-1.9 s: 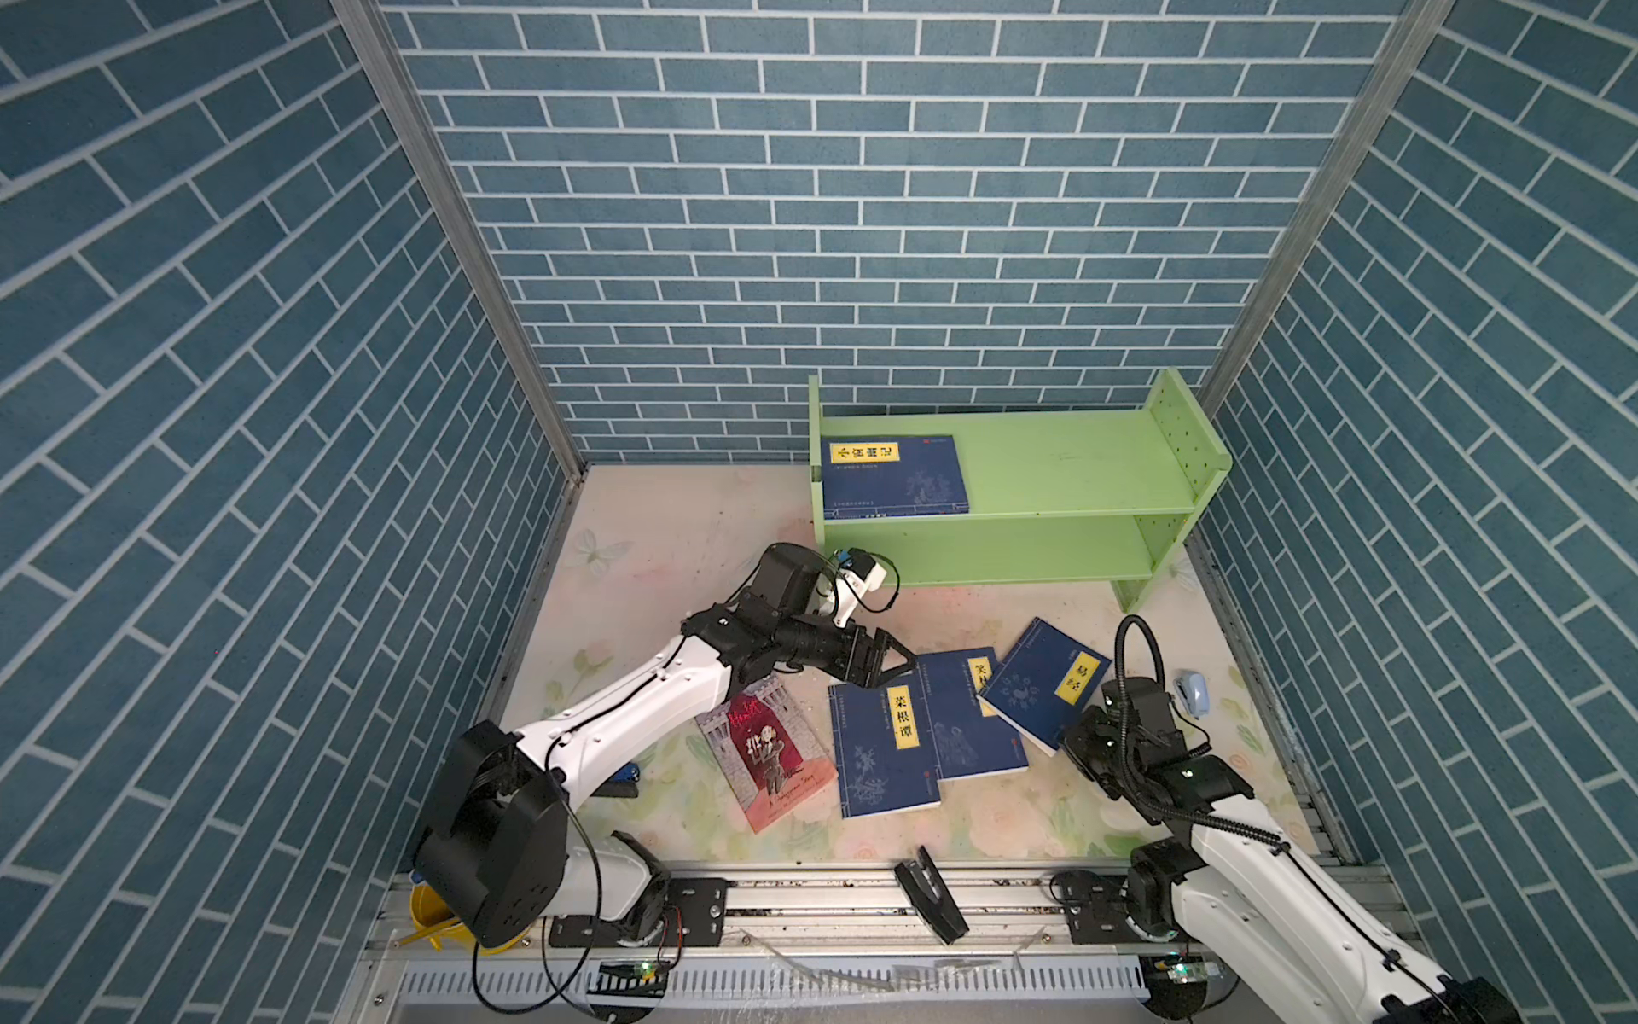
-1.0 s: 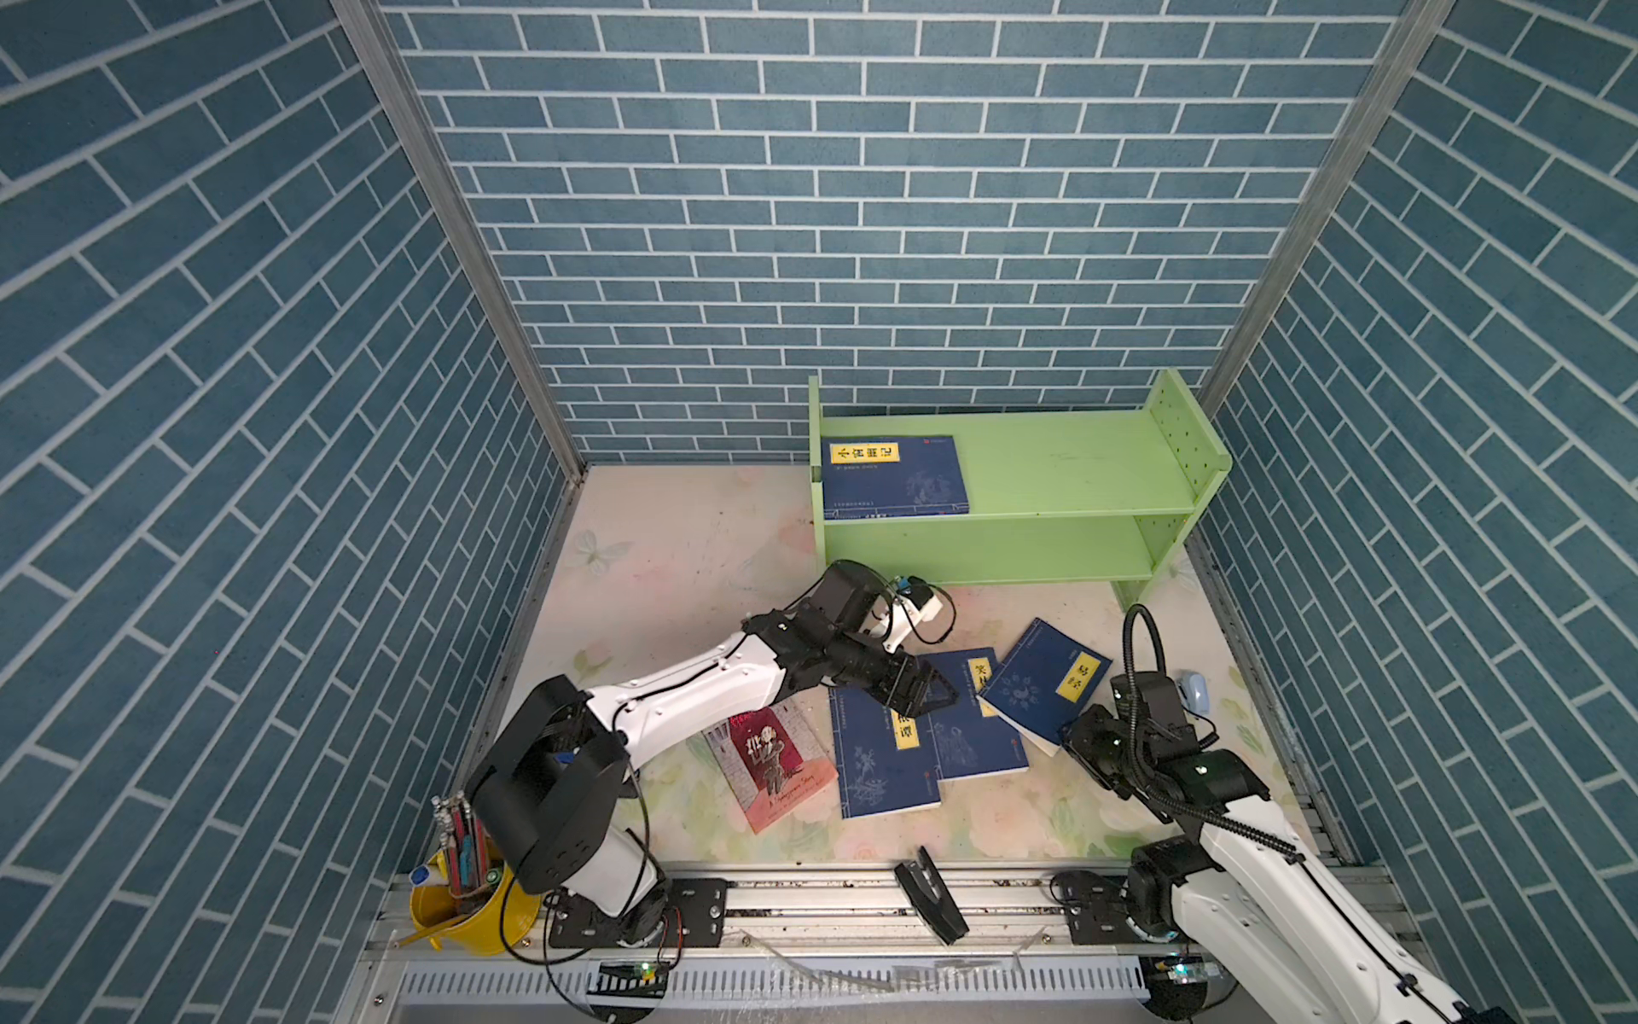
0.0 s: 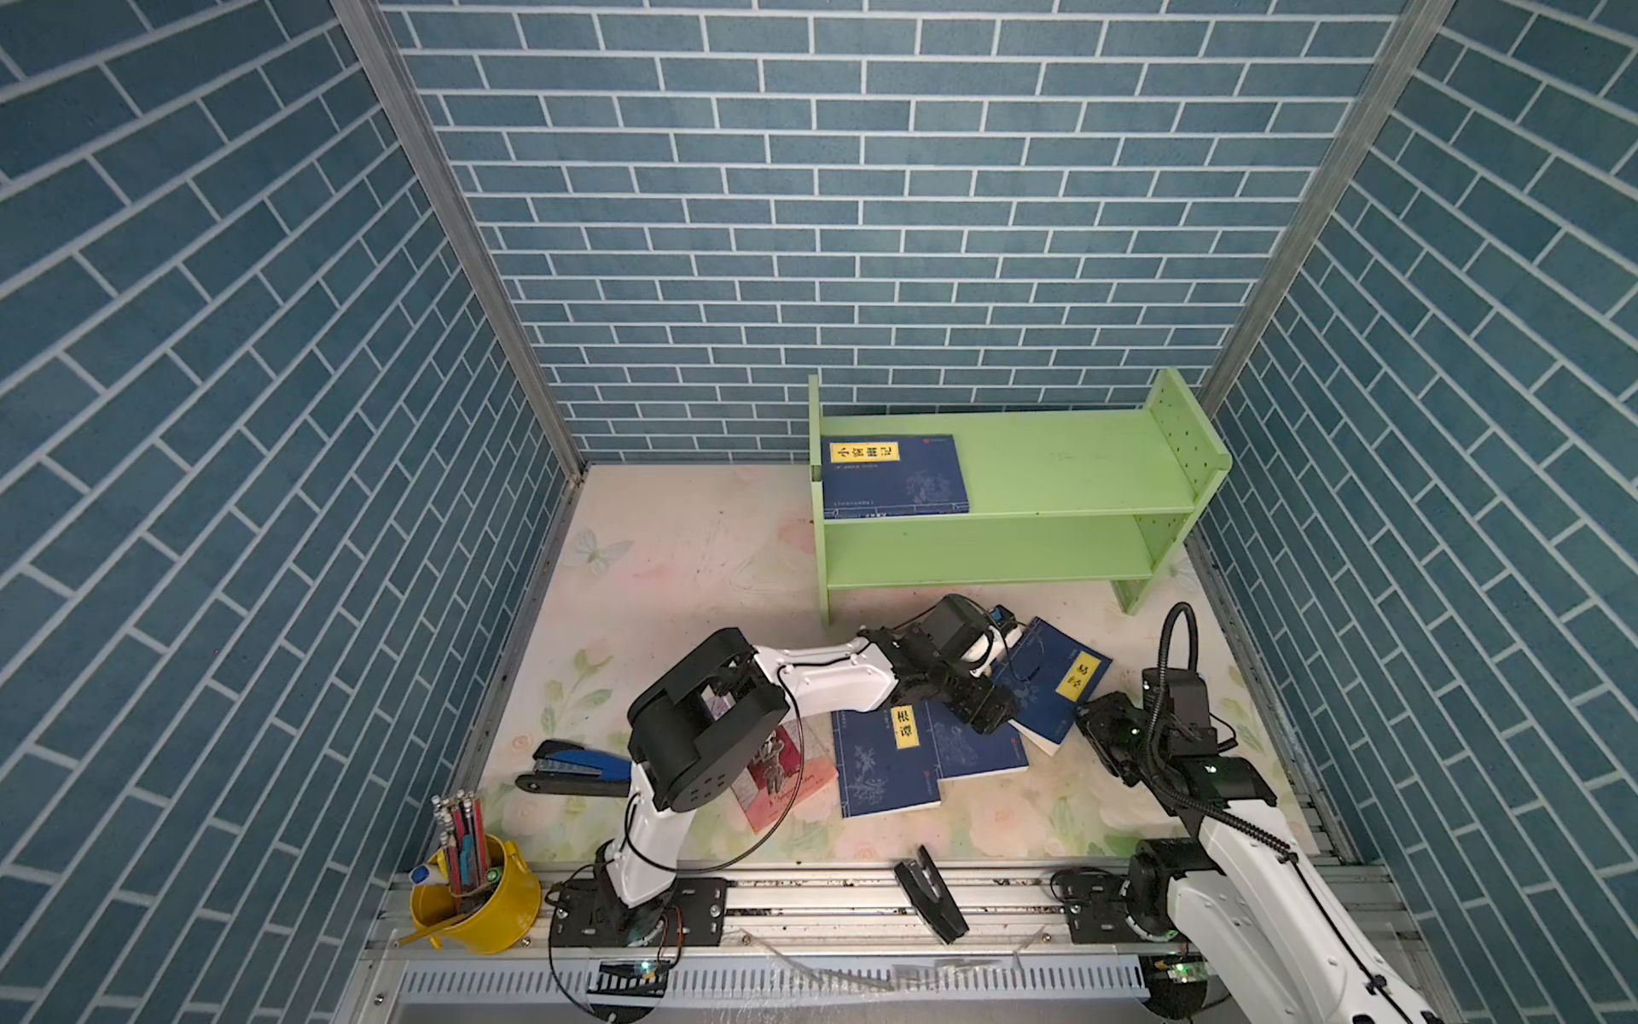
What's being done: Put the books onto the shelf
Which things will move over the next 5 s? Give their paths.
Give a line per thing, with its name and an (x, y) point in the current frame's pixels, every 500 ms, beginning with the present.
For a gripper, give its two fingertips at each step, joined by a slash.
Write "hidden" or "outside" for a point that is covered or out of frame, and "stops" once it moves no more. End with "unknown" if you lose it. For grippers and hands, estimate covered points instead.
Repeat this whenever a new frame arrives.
blue book with two-character title: (1049, 681) (1051, 684) (1055, 686) (1056, 692) (1045, 698) (1030, 696) (1017, 682) (1014, 671) (1009, 676) stops
robot's left gripper: (976, 679)/(1015, 713) (984, 686)/(1022, 716) (995, 700)/(1024, 719) (992, 707)/(1023, 725) (972, 672)/(1004, 692) (915, 683)/(948, 692) (932, 695)/(965, 695) (958, 692)/(982, 678) (970, 680)/(988, 665) (978, 680)/(988, 673) (976, 677)/(979, 677)
robot's right gripper: (1074, 709)/(1088, 730) (1069, 719)/(1084, 740) (1062, 724)/(1074, 740) (1068, 729)/(1070, 731) (1065, 721)/(1066, 724) (1055, 712)/(1057, 714) (1049, 701)/(1050, 704) (1048, 694)/(1049, 695) (1046, 699)/(1047, 701) (1043, 712)/(1043, 714) (1056, 689)/(1074, 713)

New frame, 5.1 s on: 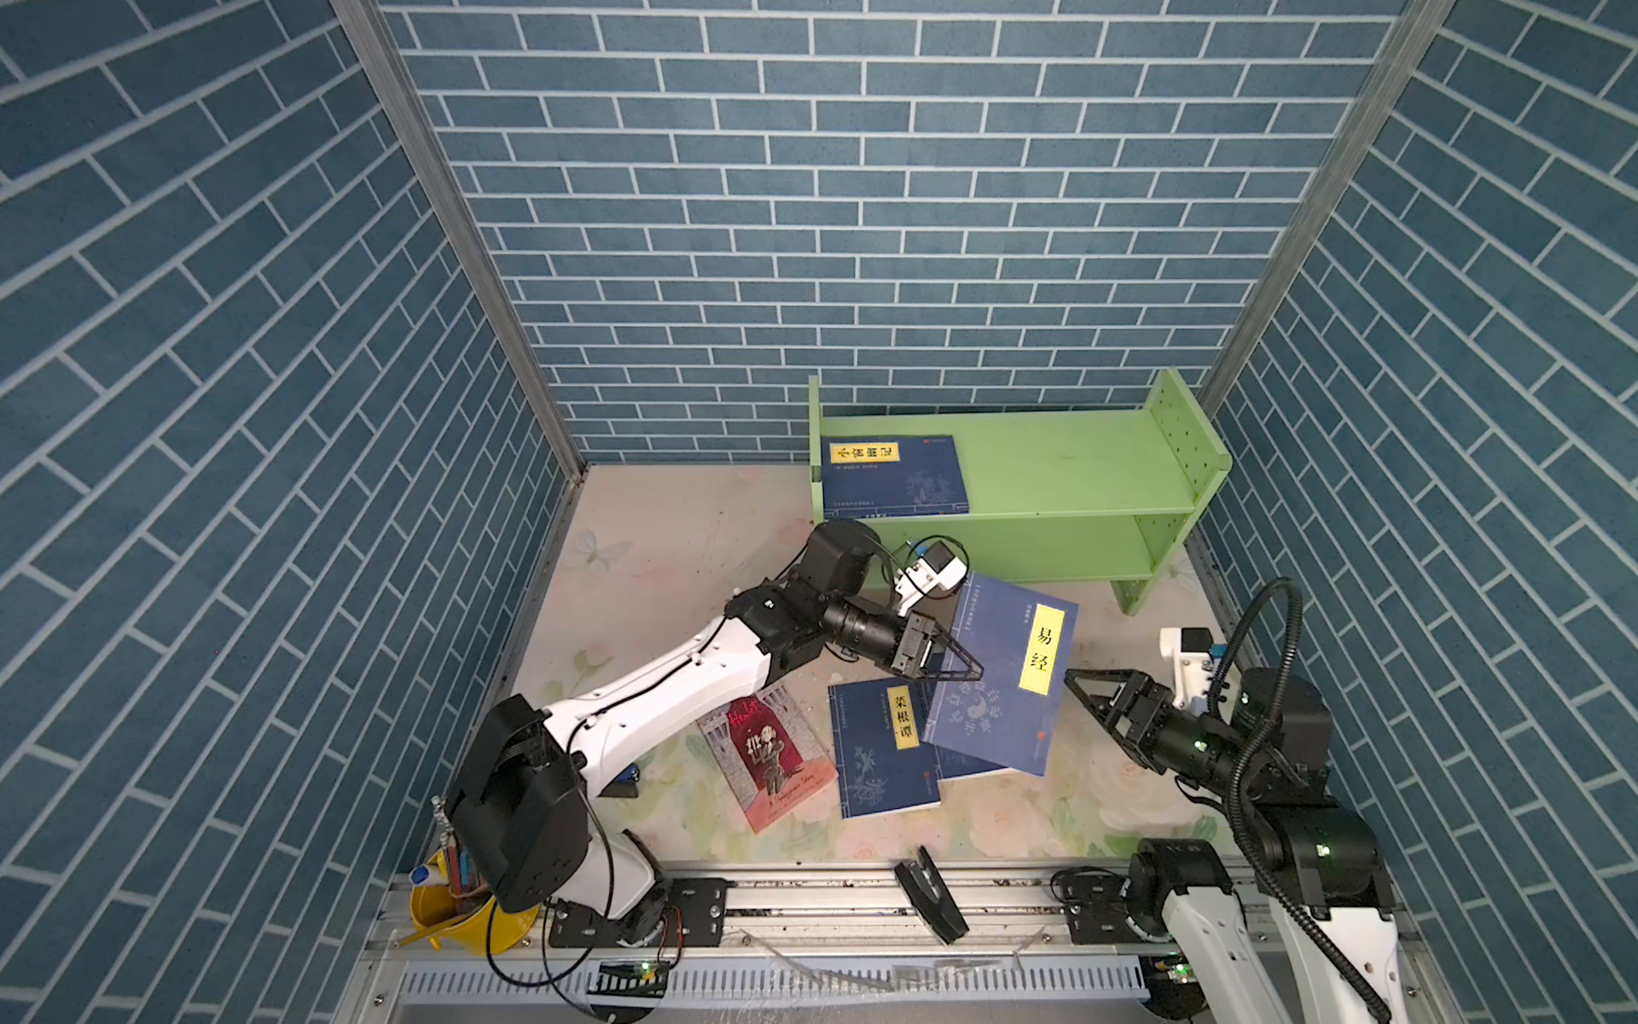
blue book with two-character title: (1001, 673) (939, 580) (877, 488) (848, 449) (846, 454) (847, 464) (848, 466) (875, 487) (912, 559) (908, 615) (907, 616)
robot's left gripper: (977, 673)/(980, 673) (934, 590)/(937, 594) (845, 490)/(849, 490) (816, 454)/(819, 453) (827, 478)/(829, 476) (828, 477)/(829, 474) (828, 488)/(829, 485) (810, 516)/(828, 501) (790, 527)/(802, 535) (805, 552)/(798, 567) (837, 576)/(829, 585)
robot's right gripper: (1066, 675)/(1086, 699) (1102, 633)/(1118, 646) (1105, 547)/(1105, 562) (981, 535)/(989, 542) (879, 587)/(891, 581) (872, 558)/(881, 549) (855, 520)/(858, 518) (886, 521)/(887, 521) (941, 620)/(942, 618) (956, 651)/(956, 648) (954, 656)/(954, 653)

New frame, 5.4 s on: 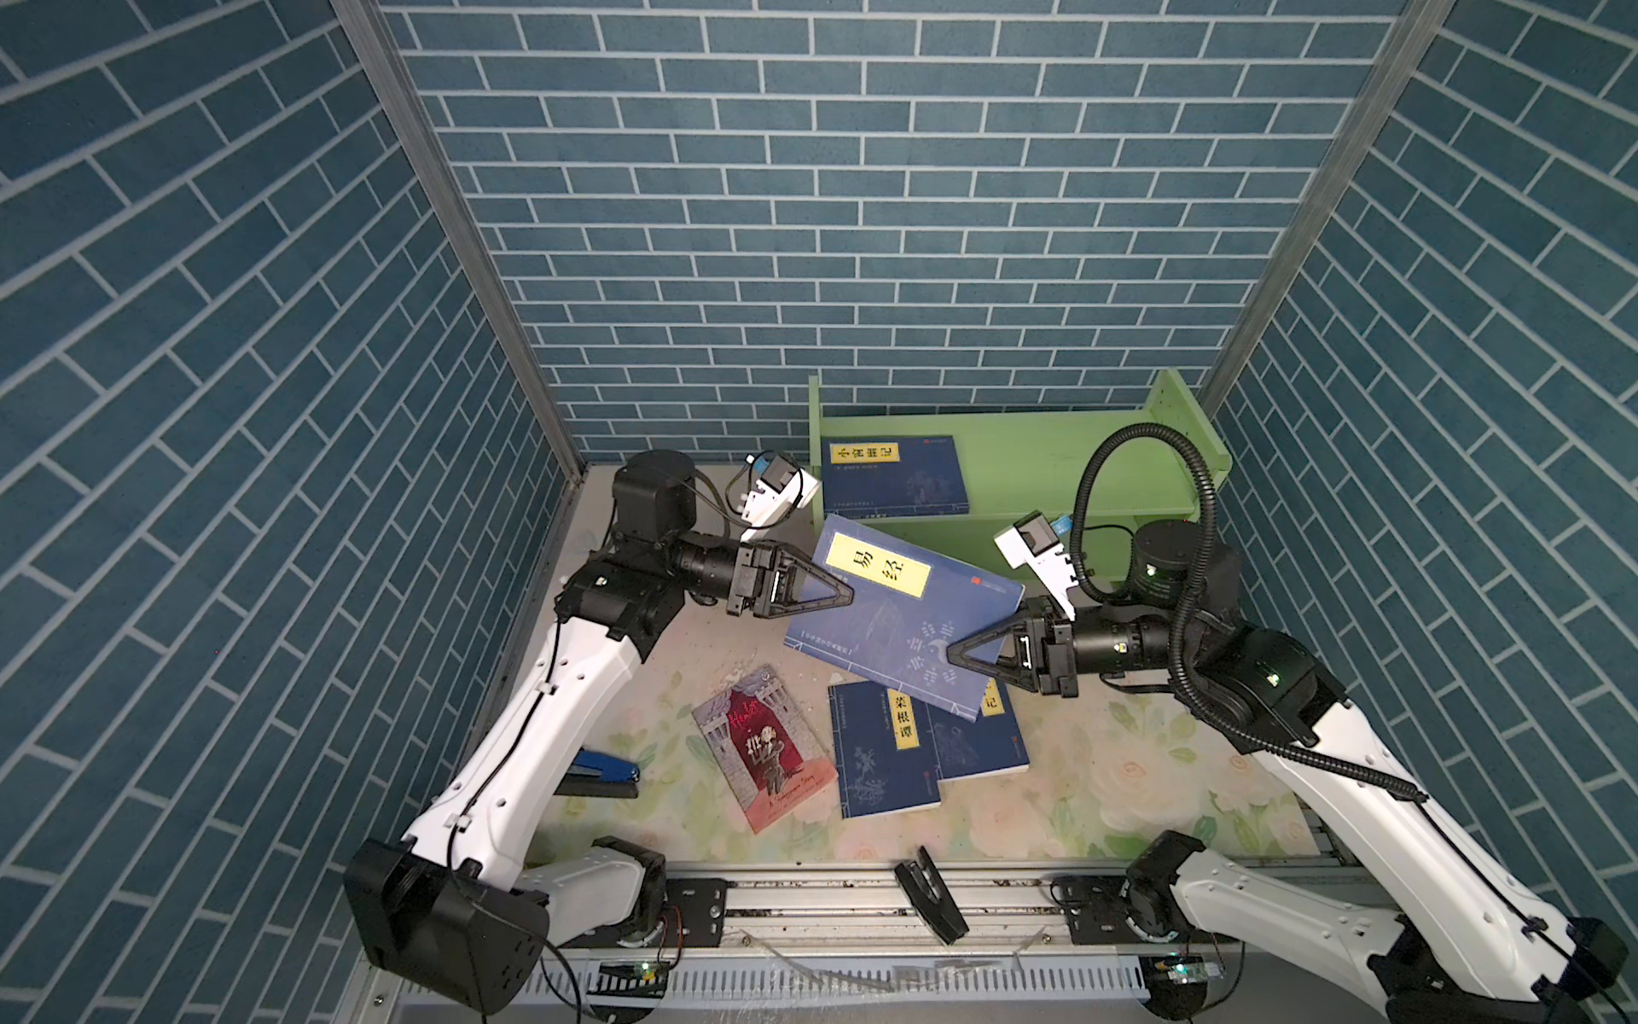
blue book with two-character title: (906, 617) (910, 583) (916, 551) (944, 503) (935, 474) (904, 458) (906, 466) stops
robot's left gripper: (852, 594)/(850, 595) (858, 558)/(858, 559) (855, 553)/(855, 555) (789, 512)/(808, 525) (763, 512)/(780, 520) stops
robot's right gripper: (949, 653)/(949, 647) (960, 641)/(962, 626) (952, 620)/(952, 617) (983, 562)/(985, 561) (965, 506)/(967, 507) (943, 487)/(944, 490) (945, 483)/(947, 485) (944, 483)/(948, 489) (944, 484)/(954, 497) (948, 478)/(975, 496) (960, 465)/(994, 478)

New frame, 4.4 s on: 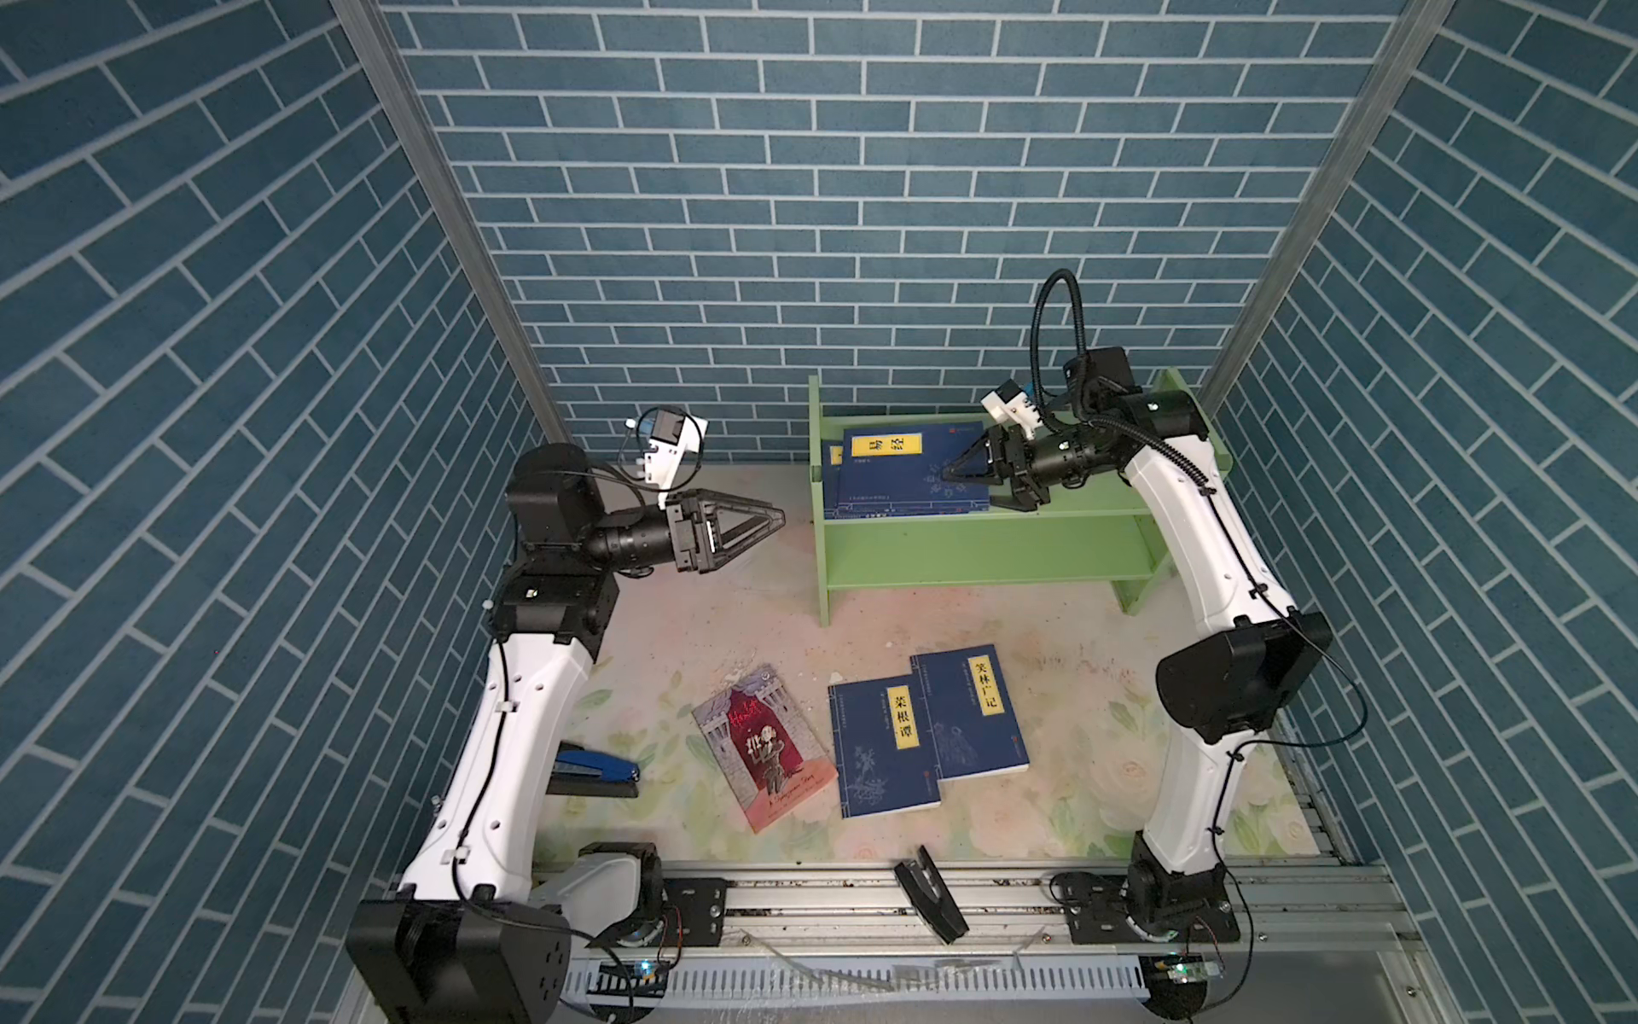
robot's left gripper: (771, 508)/(781, 517) (771, 509)/(781, 518) (750, 519)/(785, 542) (766, 541)/(815, 582) (776, 516)/(829, 555) (790, 509)/(845, 547) (782, 496)/(840, 531) stops
robot's right gripper: (945, 476)/(967, 496) (958, 468)/(993, 481) (953, 461)/(983, 472) (955, 460)/(974, 467) (943, 447)/(963, 454) (953, 461)/(982, 470) (953, 475)/(981, 484) (943, 479)/(969, 487) stops

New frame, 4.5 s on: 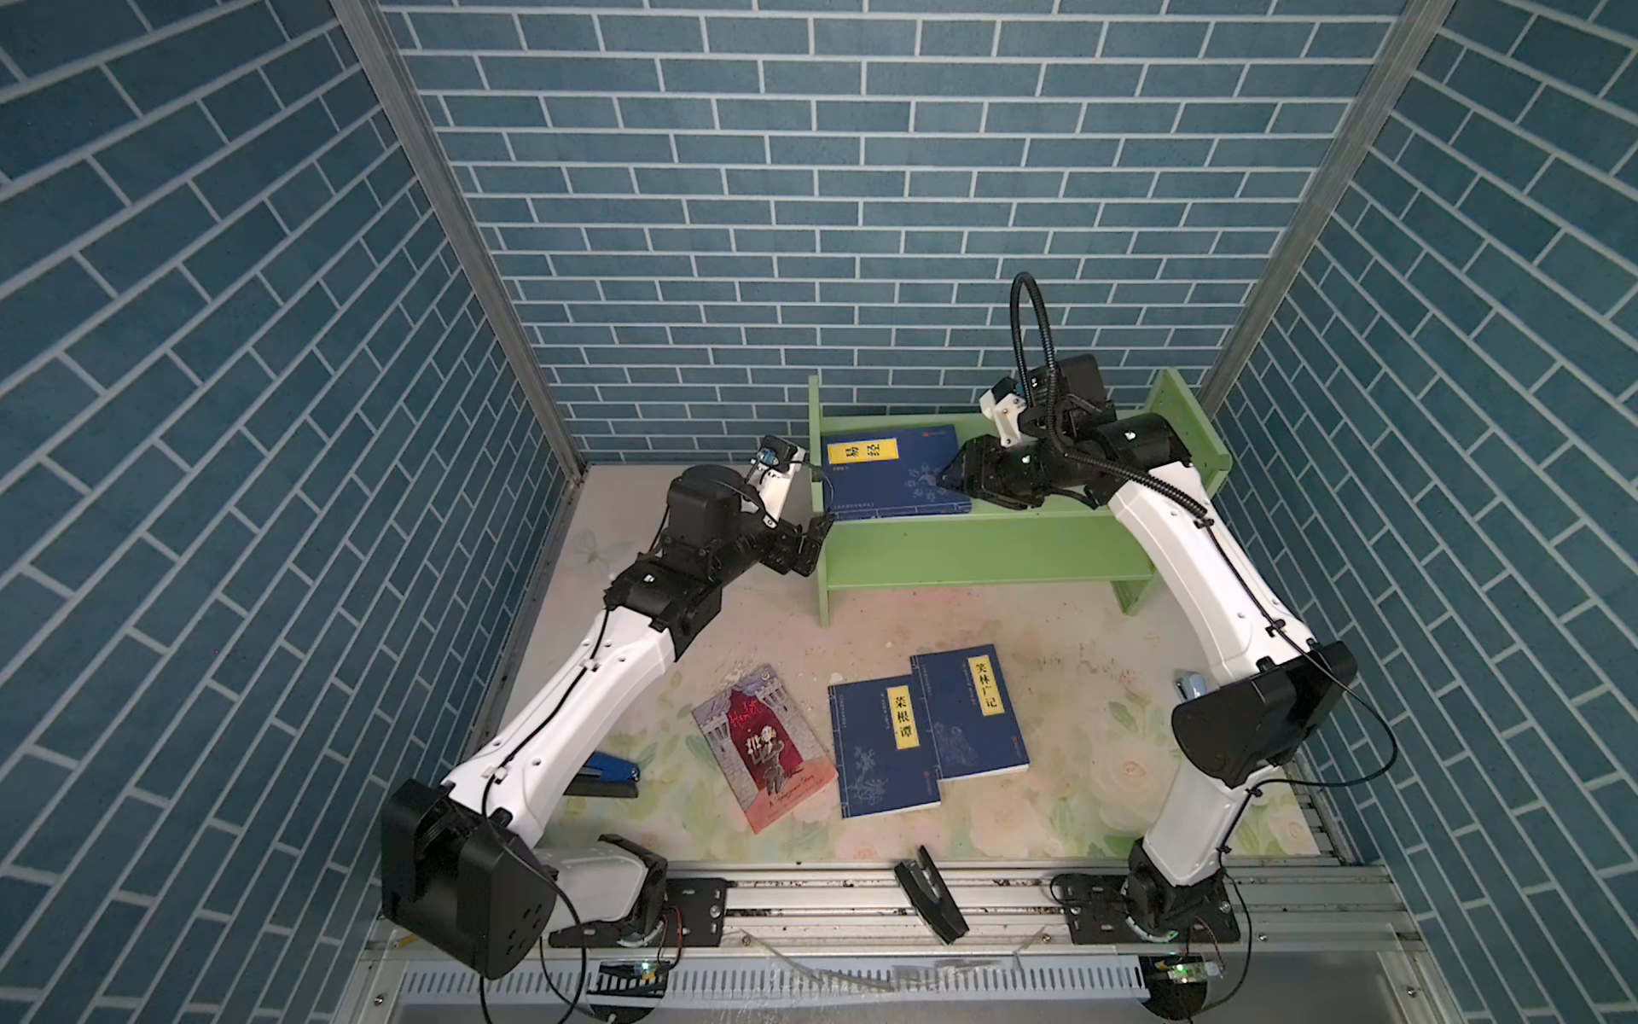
robot's right gripper: (937, 481)/(964, 488) (937, 478)/(964, 486) (937, 478)/(964, 486) (939, 476)/(968, 484) (939, 476)/(968, 484) (939, 476)/(968, 484) (942, 476)/(971, 484) (944, 478)/(975, 485) (957, 494)/(988, 501) (964, 511)/(975, 513) (950, 516)/(955, 517)

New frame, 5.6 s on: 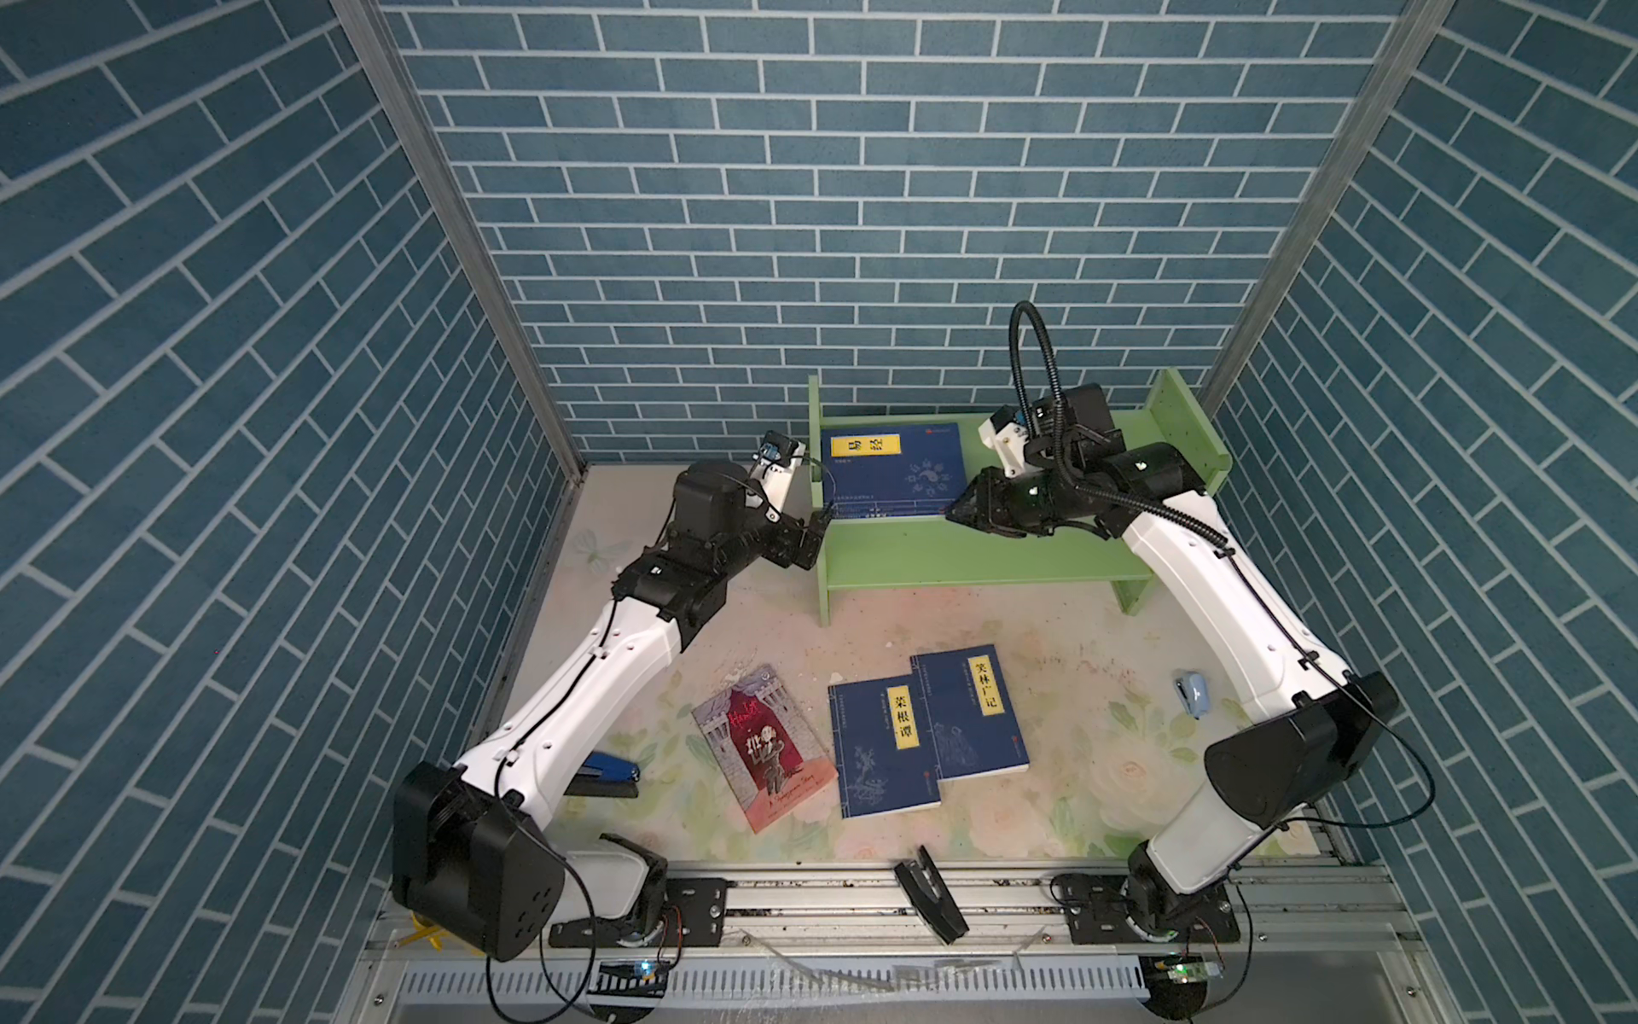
robot's left gripper: (767, 482)/(829, 513) (772, 520)/(831, 555) (809, 665)/(851, 681) (849, 686)/(887, 706) (897, 706)/(936, 738) (895, 711)/(938, 741) (911, 696)/(954, 724) (897, 688)/(947, 719) (904, 682)/(954, 715) (922, 695)/(970, 731) (935, 719)/(981, 754)
robot's right gripper: (947, 514)/(960, 517) (983, 567)/(1007, 571) (994, 693)/(1030, 705) (990, 711)/(1030, 725) (985, 716)/(1014, 728) (989, 719)/(1000, 723) (1001, 730)/(1025, 739) (1025, 737)/(1049, 748) (1032, 744)/(1056, 756) (1028, 749)/(1058, 765) (1008, 751)/(1037, 767)

